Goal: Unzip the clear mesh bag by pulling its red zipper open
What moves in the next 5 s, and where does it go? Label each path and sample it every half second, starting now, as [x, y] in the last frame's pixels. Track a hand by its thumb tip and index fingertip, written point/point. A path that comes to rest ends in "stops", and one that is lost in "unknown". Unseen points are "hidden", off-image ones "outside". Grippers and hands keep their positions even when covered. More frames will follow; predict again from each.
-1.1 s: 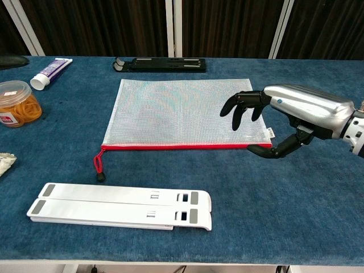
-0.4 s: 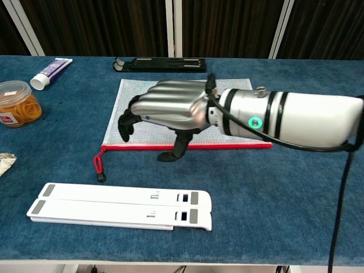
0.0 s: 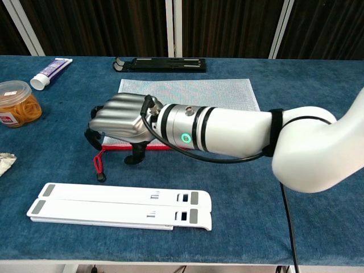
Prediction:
clear mesh bag with red zipper: [185, 115] [185, 115] [185, 115] [185, 115] [186, 114] [188, 111] [192, 107] [191, 106] [191, 105] [191, 106] [187, 107]
right robot hand: [126, 161]/[100, 149] [101, 167]/[85, 159] [104, 167]/[92, 163] [101, 166]/[96, 166] [102, 154]/[98, 152] [103, 123]/[99, 120] [100, 101]/[95, 98] [98, 99]/[93, 94] [98, 97]/[92, 93] [102, 98]/[97, 93] [117, 98]/[113, 94]
left robot hand: outside outside outside outside outside outside [72, 109]/[74, 87] [111, 118]/[109, 95] [123, 120]/[118, 99] [125, 115]/[119, 101] [121, 111]/[115, 101]

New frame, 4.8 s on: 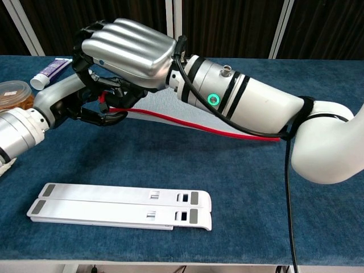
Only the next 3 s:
clear mesh bag with red zipper: [192, 106] [180, 109] [175, 106] [171, 106] [159, 100] [147, 96] [147, 99]
right robot hand: [106, 98]/[101, 94] [134, 98]/[131, 94] [140, 99]/[136, 94] [149, 100]/[146, 94] [174, 97]/[171, 93] [229, 99]/[226, 94] [262, 106]/[260, 101]
left robot hand: [126, 113]/[121, 102] [114, 107]/[107, 98] [112, 102]/[105, 93] [106, 93]/[99, 83] [93, 83]/[86, 74] [79, 85]/[72, 74] [76, 89]/[67, 78]

